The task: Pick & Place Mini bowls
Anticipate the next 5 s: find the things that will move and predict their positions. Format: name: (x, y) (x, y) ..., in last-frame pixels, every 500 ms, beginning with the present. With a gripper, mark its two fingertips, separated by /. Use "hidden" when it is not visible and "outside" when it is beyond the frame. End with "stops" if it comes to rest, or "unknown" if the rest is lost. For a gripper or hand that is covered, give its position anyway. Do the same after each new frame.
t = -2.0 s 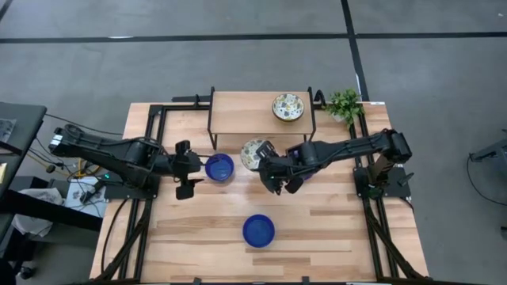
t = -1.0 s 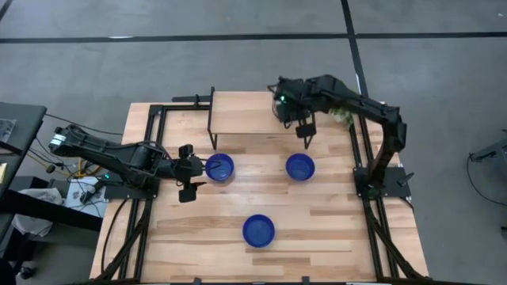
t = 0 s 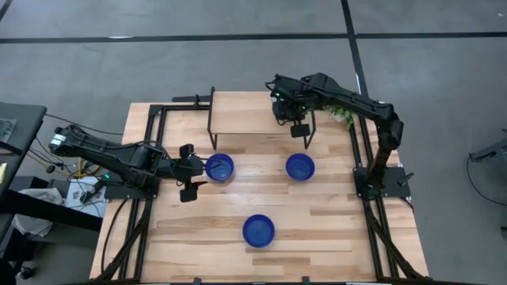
robot's right gripper: (290, 115)/(290, 115) (289, 115)/(289, 115) (289, 117)/(289, 114) (288, 120)/(288, 115) (289, 119)/(288, 112) (293, 134)/(294, 127) (311, 172)/(312, 166) (302, 182)/(302, 176) stops

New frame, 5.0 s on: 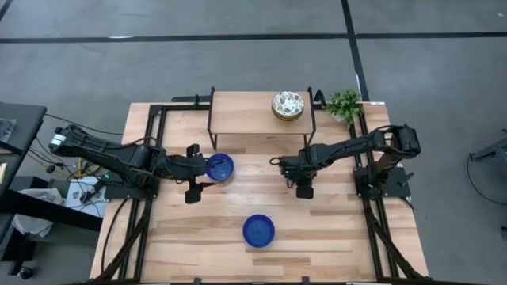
blue bowl: hidden hidden hidden (299, 170) (298, 171) (295, 173) (284, 175) (271, 176) (263, 178) (256, 179) (253, 182)
robot's left gripper: (216, 168)/(216, 183) (216, 167)/(217, 182) (216, 167)/(217, 182) (216, 167)/(217, 182) (217, 167)/(217, 182) (218, 167)/(218, 182) (220, 167)/(220, 182) (224, 168)/(224, 184) (235, 167)/(233, 184) (231, 171)/(228, 188) (235, 176)/(230, 190)
robot's right gripper: (300, 182)/(300, 177) (299, 185)/(299, 179) (299, 189)/(299, 183) (299, 191)/(299, 185) (299, 191)/(299, 187) (299, 189)/(299, 189) (286, 191)/(286, 191) (276, 192)/(276, 192) (266, 198)/(266, 198) stops

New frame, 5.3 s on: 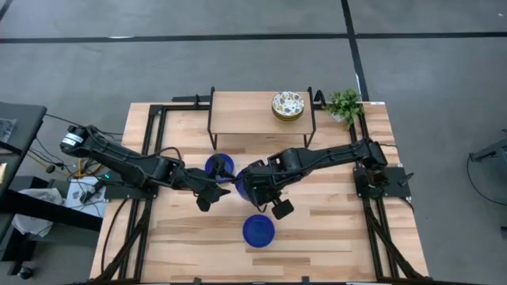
blue bowl: (251, 184) (247, 182) (244, 181) (243, 181) (241, 180) (239, 176) (235, 168) (232, 160) (236, 146) (243, 126) (247, 110)
robot's left gripper: (237, 178)/(231, 191) (237, 178)/(232, 191) (236, 181)/(230, 193) (237, 180)/(232, 191) (235, 188)/(233, 191) (235, 191)/(235, 191) (230, 181)/(230, 181) (229, 175)/(229, 175) (234, 171)/(234, 172) (248, 148)/(248, 148) (243, 124)/(243, 124)
robot's right gripper: (261, 197)/(261, 197) (255, 194)/(255, 194) (254, 194)/(254, 194) (253, 193)/(253, 193) (253, 195)/(253, 195) (246, 193)/(245, 191) (263, 197)/(262, 188) (273, 195)/(272, 189) (280, 174)/(281, 169) (289, 170)/(290, 167) (299, 163)/(300, 160)

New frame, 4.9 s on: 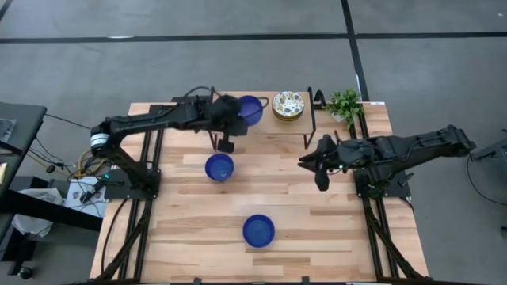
robot's left gripper: (246, 128)/(246, 128) (241, 120)/(241, 120) stops
robot's right gripper: (298, 164)/(299, 161) (301, 164)/(302, 161) (301, 164)/(302, 161) (301, 164)/(302, 161) (306, 163)/(306, 160) (313, 159)/(313, 156) (311, 152)/(312, 149) (304, 168)/(303, 165) (310, 166)/(309, 162) (315, 168)/(314, 165) (320, 162)/(319, 159)

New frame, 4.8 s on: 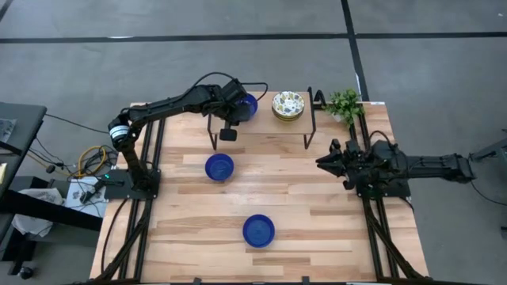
robot's left gripper: (242, 121)/(242, 121) (242, 121)/(242, 121) (243, 119)/(242, 122) (242, 112)/(241, 120) (239, 126)/(238, 136) (227, 164)/(226, 174) (211, 181)/(209, 189) (204, 186)/(202, 195) (210, 186)/(207, 194) (217, 178)/(215, 186) (220, 178)/(217, 186)

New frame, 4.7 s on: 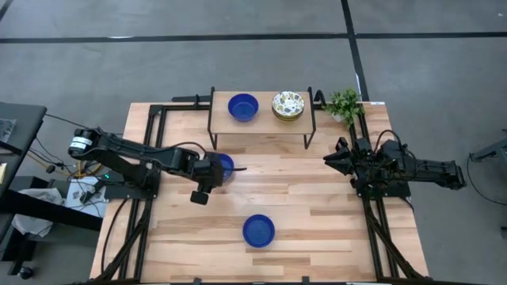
blue bowl: (219, 167) (221, 168) (222, 169) (223, 170) (225, 172) (230, 168) (234, 159) (238, 145) (244, 127) (253, 95) (258, 72)
robot's left gripper: (219, 178)/(216, 186) (220, 179)/(217, 187) (221, 181)/(219, 188) (221, 185)/(221, 186) (221, 187)/(221, 187) (225, 183)/(225, 183) (232, 176)/(232, 176) (237, 166)/(237, 166) (242, 144)/(242, 144) (256, 114)/(256, 114) (257, 87)/(257, 87)

